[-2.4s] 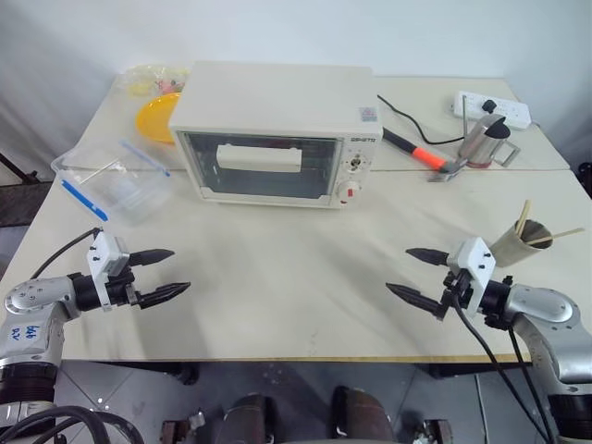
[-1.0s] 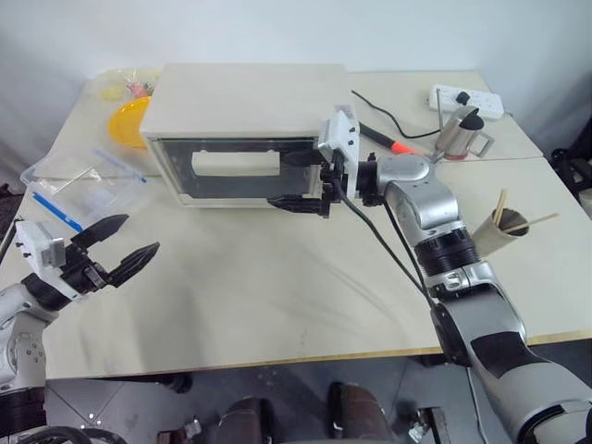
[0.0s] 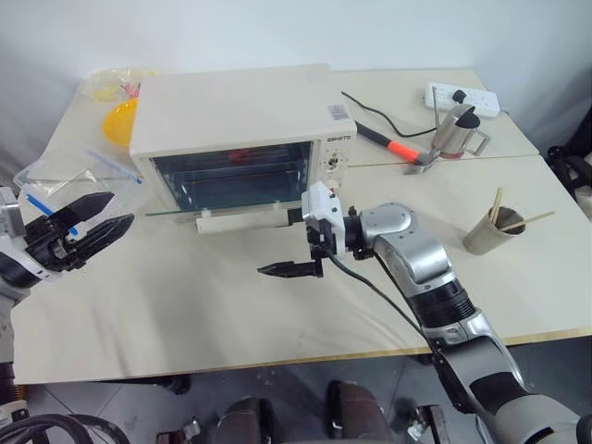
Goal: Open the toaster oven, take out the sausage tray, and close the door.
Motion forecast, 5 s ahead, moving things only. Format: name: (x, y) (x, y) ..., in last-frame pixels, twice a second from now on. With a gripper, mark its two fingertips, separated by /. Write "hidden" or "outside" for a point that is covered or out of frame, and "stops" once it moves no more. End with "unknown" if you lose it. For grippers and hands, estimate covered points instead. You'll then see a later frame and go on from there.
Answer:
glass oven door with white handle: (237, 211) (237, 211) (248, 215) (260, 224) (260, 242) (262, 246) (252, 249) stops
white toaster oven: (242, 139) (242, 139) (253, 139) (262, 139) (258, 139) (260, 140) (245, 140) (248, 138) stops
metal baking tray: (236, 154) (236, 154) (246, 153) (254, 151) (250, 152) (252, 152) (238, 152) stops
red sausage: (248, 152) (248, 152) (257, 150) (264, 148) (261, 149) (262, 149) (249, 148) stops
left gripper: (114, 193)/(134, 215) (125, 190)/(130, 197) (175, 199)/(177, 203) (202, 212)/(203, 216) (217, 244)/(218, 248) (218, 240)/(219, 244) (168, 216)/(203, 235) (141, 218)/(186, 235) (135, 219)/(179, 233) (136, 219)/(179, 233) (145, 218)/(185, 232)
right gripper: (266, 218)/(257, 270) (265, 218)/(255, 269) (274, 224)/(265, 268) (315, 236)/(305, 273) (357, 214)/(347, 253) (288, 188)/(277, 223) (261, 165)/(254, 194) (245, 167)/(245, 195) (248, 157)/(248, 183) (248, 157)/(249, 173) (258, 155)/(258, 162)

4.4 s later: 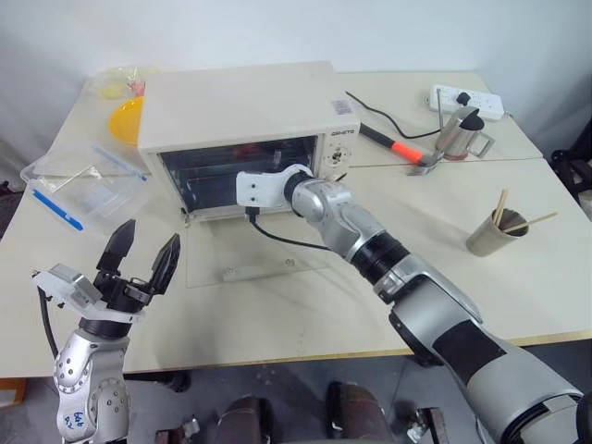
metal baking tray: (241, 150) (242, 151) (241, 156) (240, 161) (240, 163) (242, 169) (247, 177) (253, 188) (257, 206) (255, 216) (248, 221)
red sausage: (252, 147) (253, 148) (253, 155) (253, 161) (255, 162) (258, 168) (263, 179) (271, 189) (276, 205) (276, 212) (271, 215)
red sausage: hidden hidden hidden hidden (255, 145) (258, 151) (264, 159) (271, 168) (274, 183) (271, 189) (264, 190)
left gripper: (134, 218)/(179, 233) (143, 220)/(183, 234) (151, 208)/(190, 222) (158, 201)/(195, 214) (163, 181)/(196, 199) (166, 169)/(196, 190) (169, 165)/(197, 187) (170, 164)/(198, 187) (163, 167)/(191, 190) (158, 204)/(174, 213) (161, 218)/(171, 233)
right gripper: (246, 157)/(247, 176) (258, 154)/(258, 160) (260, 162)/(260, 168) (262, 171)/(262, 177) (261, 174)/(261, 179) (263, 182)/(263, 188) (267, 194)/(268, 199) (274, 205)/(275, 211) (281, 221)/(284, 227) (283, 229)/(286, 235) (280, 232)/(283, 237)

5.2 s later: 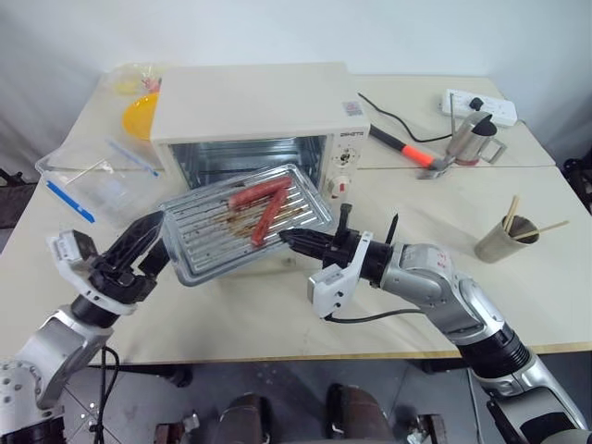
glass oven door with white handle: (262, 243) (260, 242) (259, 242) (260, 242) (259, 242) (258, 242) (257, 242) (252, 244) (256, 243) (252, 244) (245, 215)
white toaster oven: (260, 136) (257, 136) (255, 136) (257, 136) (256, 136) (255, 136) (253, 138) (246, 140) (254, 138) (250, 138) (245, 137)
metal baking tray: (246, 224) (242, 231) (248, 234) (250, 243) (248, 257) (219, 264) (158, 281) (102, 300) (75, 308) (54, 318) (67, 325)
red sausage: (269, 216) (269, 223) (271, 227) (272, 234) (271, 246) (242, 245) (181, 256) (123, 272) (95, 277) (72, 284) (87, 293)
red sausage: (260, 191) (258, 198) (260, 200) (250, 228) (247, 273) (228, 278) (173, 291) (121, 310) (96, 317) (78, 322) (90, 330)
left gripper: (163, 211)/(176, 237) (188, 220)/(187, 244) (204, 243)/(203, 252) (210, 259)/(209, 265) (214, 274)/(214, 279) (191, 289)/(194, 293) (141, 314)/(145, 318) (91, 344)/(96, 347) (69, 353)/(74, 356) (48, 363)/(53, 365) (60, 369)/(64, 372)
right gripper: (278, 233)/(281, 239) (279, 239)/(282, 244) (281, 243)/(284, 249) (278, 234)/(289, 269) (286, 238)/(292, 290) (327, 251)/(333, 288) (330, 258)/(333, 274) (317, 263)/(318, 268) (333, 257)/(334, 260) (319, 260)/(320, 264) (310, 225)/(311, 229)

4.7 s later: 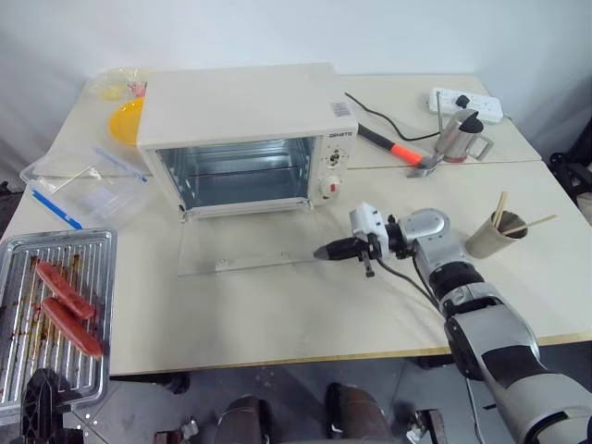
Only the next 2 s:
glass oven door with white handle: (250, 240) (242, 199) (238, 175) stops
metal baking tray: (47, 325) (80, 325) (130, 311) (194, 284) (259, 256)
red sausage: (66, 290) (101, 294) (156, 285) (216, 269) (277, 253)
red sausage: (72, 327) (102, 332) (148, 321) (200, 295) (252, 269)
left gripper: (43, 369)/(47, 372) (71, 369)/(75, 372) (115, 347)/(119, 351) (169, 303)/(171, 308) (223, 259)/(222, 265)
right gripper: (314, 253)/(314, 256) (308, 207)/(309, 211) (315, 188)/(317, 195) (343, 203)/(347, 228) (370, 217)/(378, 262)

